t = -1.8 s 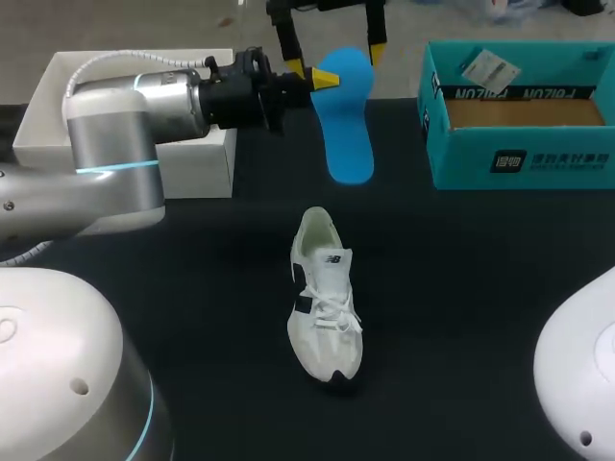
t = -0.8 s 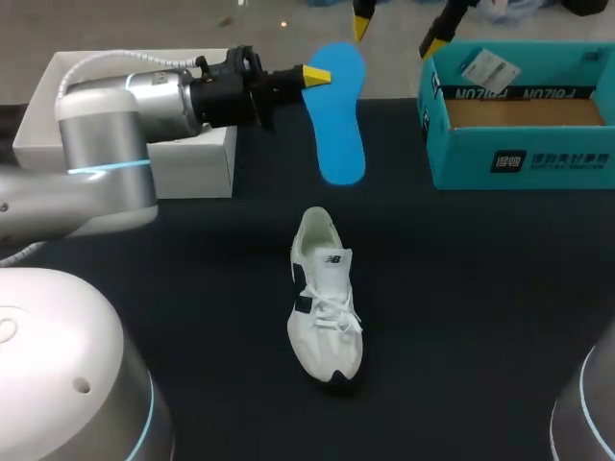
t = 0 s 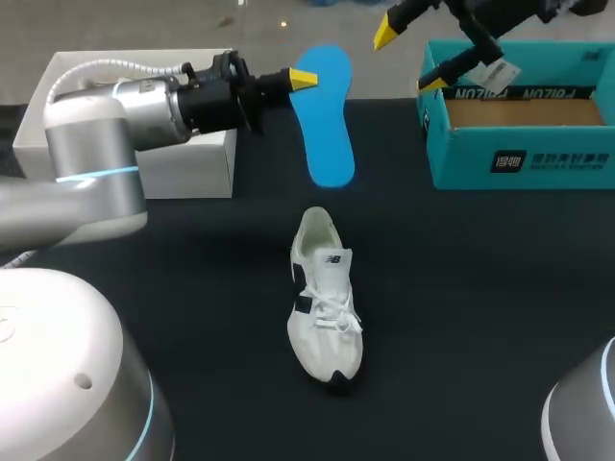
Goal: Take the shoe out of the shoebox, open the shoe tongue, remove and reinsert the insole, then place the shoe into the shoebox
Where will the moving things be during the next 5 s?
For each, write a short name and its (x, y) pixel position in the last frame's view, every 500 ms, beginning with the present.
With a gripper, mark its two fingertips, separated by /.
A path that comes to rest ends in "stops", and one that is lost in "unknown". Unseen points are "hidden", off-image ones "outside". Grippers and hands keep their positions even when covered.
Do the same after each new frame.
blue and black insole: (324, 113) (327, 97) (324, 98) (324, 100) (325, 97) (324, 87) (319, 73) (316, 60) (316, 52) (314, 47) (311, 41)
robot's left gripper: (318, 85)/(317, 81) (322, 68)/(321, 65) (319, 70)/(318, 66) (318, 74)/(317, 71) (319, 67)/(318, 64) (320, 57)/(320, 54) (313, 47)/(313, 47) (315, 47)/(315, 49) (310, 34)/(309, 37) (310, 35)/(310, 40) (307, 43)/(307, 48)
robot's right gripper: (377, 49)/(416, 86) (384, 62)/(403, 112) (407, 57)/(398, 102) (405, 59)/(403, 103) (404, 70)/(402, 114) stops

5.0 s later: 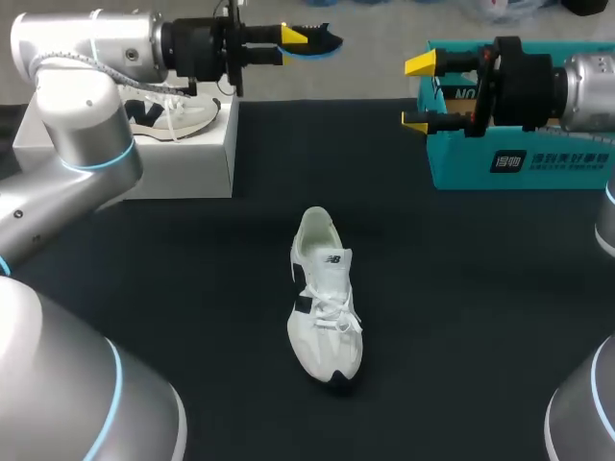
blue and black insole: (311, 41) (317, 47) (327, 49) (343, 47) (359, 44) (360, 49) (361, 53) (361, 56) (359, 57) (352, 56) (336, 53)
robot's left gripper: (307, 43)/(307, 48) (305, 51)/(305, 54) (322, 63)/(322, 67) (341, 58)/(341, 62) (355, 57)/(355, 60) (356, 62)/(356, 65) (352, 55)/(352, 76) (312, 49)/(306, 91) (265, 90)/(252, 130) (194, 117)/(179, 150) (192, 114)/(176, 149)
robot's right gripper: (404, 71)/(402, 115) (404, 71)/(402, 115) (386, 59)/(387, 100) (369, 46)/(372, 70) (363, 55)/(365, 72) (364, 59)/(365, 69) (363, 66)/(363, 68) (364, 79)/(364, 81) (363, 77)/(364, 79) (357, 78)/(357, 80) (341, 75)/(342, 76)

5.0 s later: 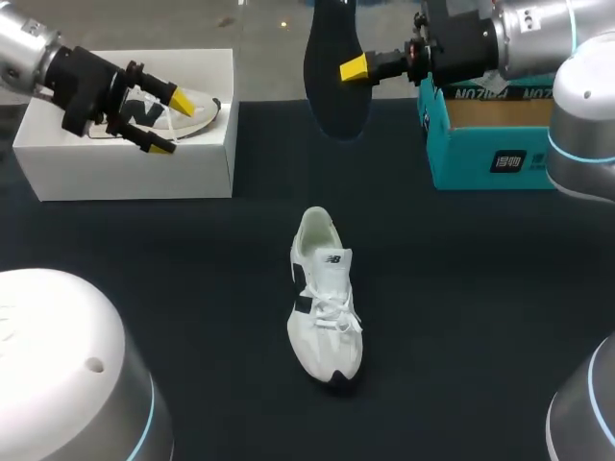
blue and black insole: (336, 53) (329, 63) (300, 92) (298, 112) (306, 140) (306, 146) (306, 152) (305, 161) (305, 167) stops
robot's right gripper: (341, 75)/(342, 76) (340, 82)/(340, 83) (304, 128)/(305, 128) (300, 132)/(301, 132) (310, 170)/(311, 170) (309, 174)/(310, 174) (310, 182)/(311, 181) (306, 189)/(307, 189) (307, 204)/(308, 204) (305, 192)/(306, 192) (301, 204)/(302, 204)

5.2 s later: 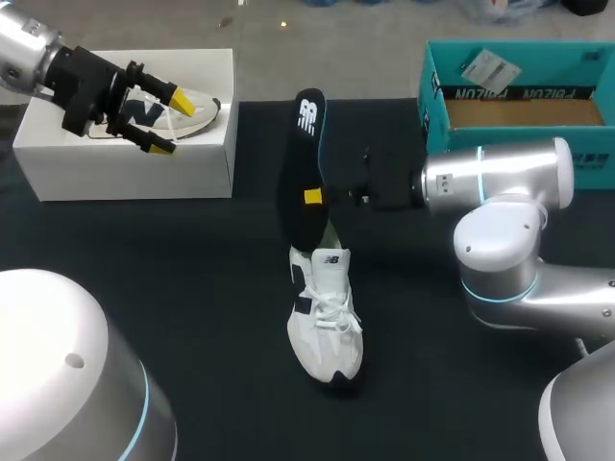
blue and black insole: (305, 173) (326, 174) (347, 176) (348, 172) (350, 169) (348, 167) (342, 166) (335, 159) (326, 171) (329, 194) (320, 219)
robot's right gripper: (305, 198)/(306, 198) (330, 187)/(331, 187) (346, 203)/(347, 203) (344, 203)/(345, 203) (345, 186)/(346, 186) (350, 202)/(351, 202) (342, 201)/(343, 201) (334, 188)/(334, 188) (326, 201)/(327, 200) (332, 221)/(332, 220) (324, 246)/(325, 245)

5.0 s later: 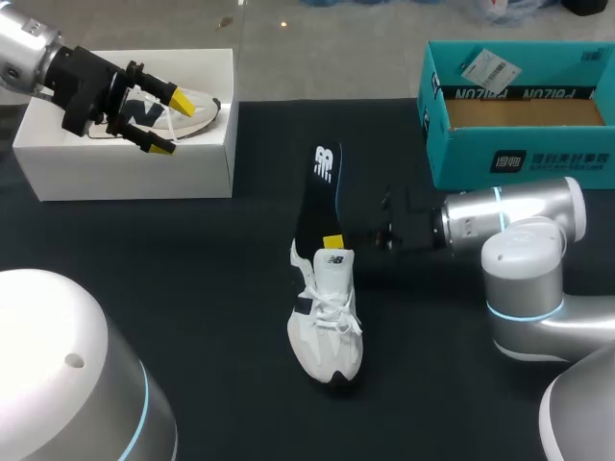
blue and black insole: (320, 219) (321, 220) (319, 217) (323, 235) (322, 243) (320, 251) (321, 263) (319, 264) (320, 272) (322, 283) (322, 285)
robot's right gripper: (324, 246)/(325, 245) (319, 235)/(324, 231) (321, 216)/(322, 215) (324, 240)/(325, 239) (321, 230)/(324, 227) (320, 232)/(321, 232) (323, 251)/(323, 251) (317, 231)/(320, 228) (318, 239)/(318, 239) (322, 257)/(325, 255) (316, 237)/(319, 234)

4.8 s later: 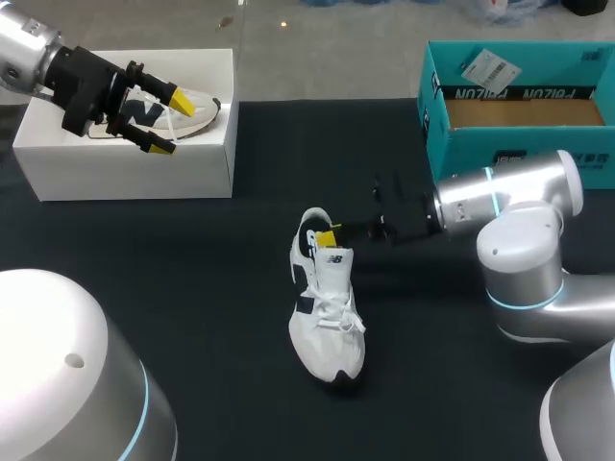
robot's right gripper: (317, 243)/(323, 238) (315, 241)/(315, 241) (316, 259)/(316, 258) (311, 252)/(317, 246) (309, 239)/(320, 226) (316, 220)/(327, 215) (321, 216)/(321, 216) (322, 232)/(322, 232) (323, 229)/(323, 229) (307, 237)/(307, 237) (305, 239)/(306, 239)

